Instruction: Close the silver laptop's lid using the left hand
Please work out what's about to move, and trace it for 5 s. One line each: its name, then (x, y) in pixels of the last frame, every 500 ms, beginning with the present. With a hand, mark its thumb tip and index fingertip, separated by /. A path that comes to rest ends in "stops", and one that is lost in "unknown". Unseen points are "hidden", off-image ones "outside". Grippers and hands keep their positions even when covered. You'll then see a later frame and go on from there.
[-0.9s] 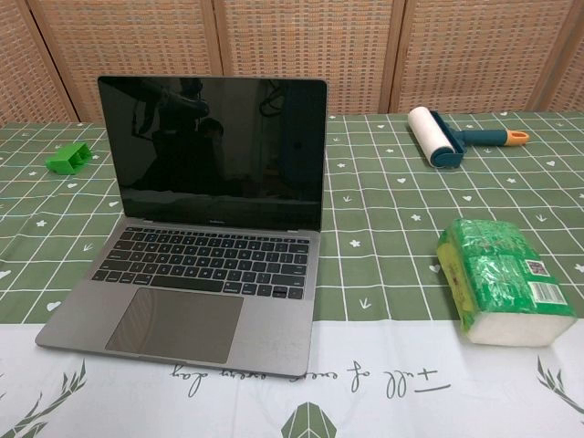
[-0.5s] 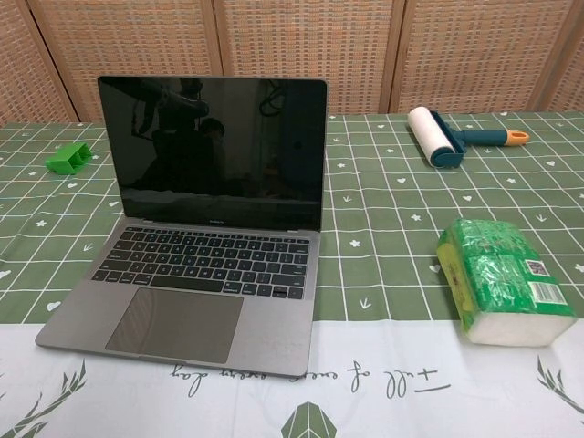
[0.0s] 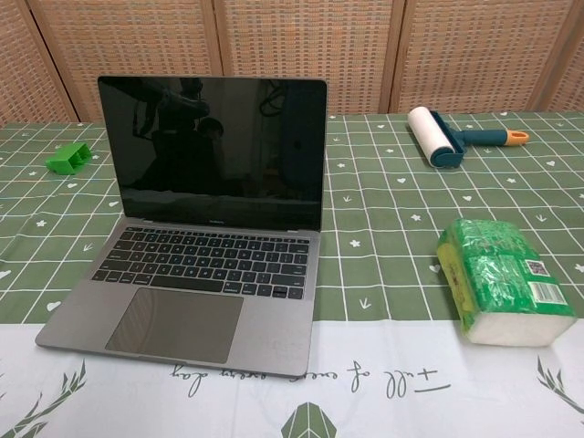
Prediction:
silver laptop: (199, 228) (199, 228) (199, 228) (199, 228) (199, 228) (198, 228) (195, 231) (193, 240) (188, 269) (185, 291) (188, 298)
black and silver robot hand: outside outside (29, 50)/(102, 22) (120, 16)/(183, 11) (151, 44)/(201, 52) (172, 60)/(202, 82) (171, 57)/(197, 89) (168, 73)/(192, 108) (153, 128)/(177, 169) (146, 187)/(168, 234) (152, 252)/(170, 297)

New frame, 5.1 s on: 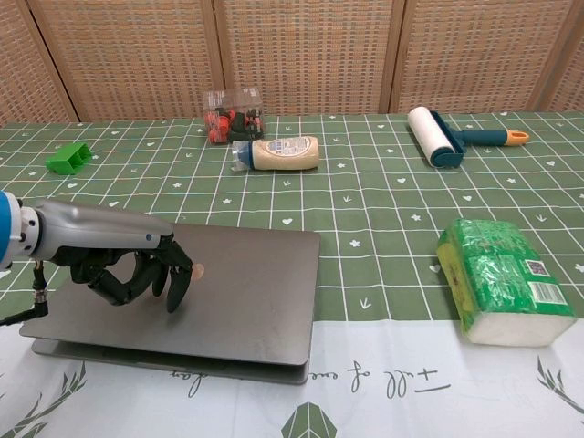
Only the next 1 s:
black and silver robot hand: (153, 266)/(171, 310) (149, 272)/(165, 316) (128, 251)/(183, 205)

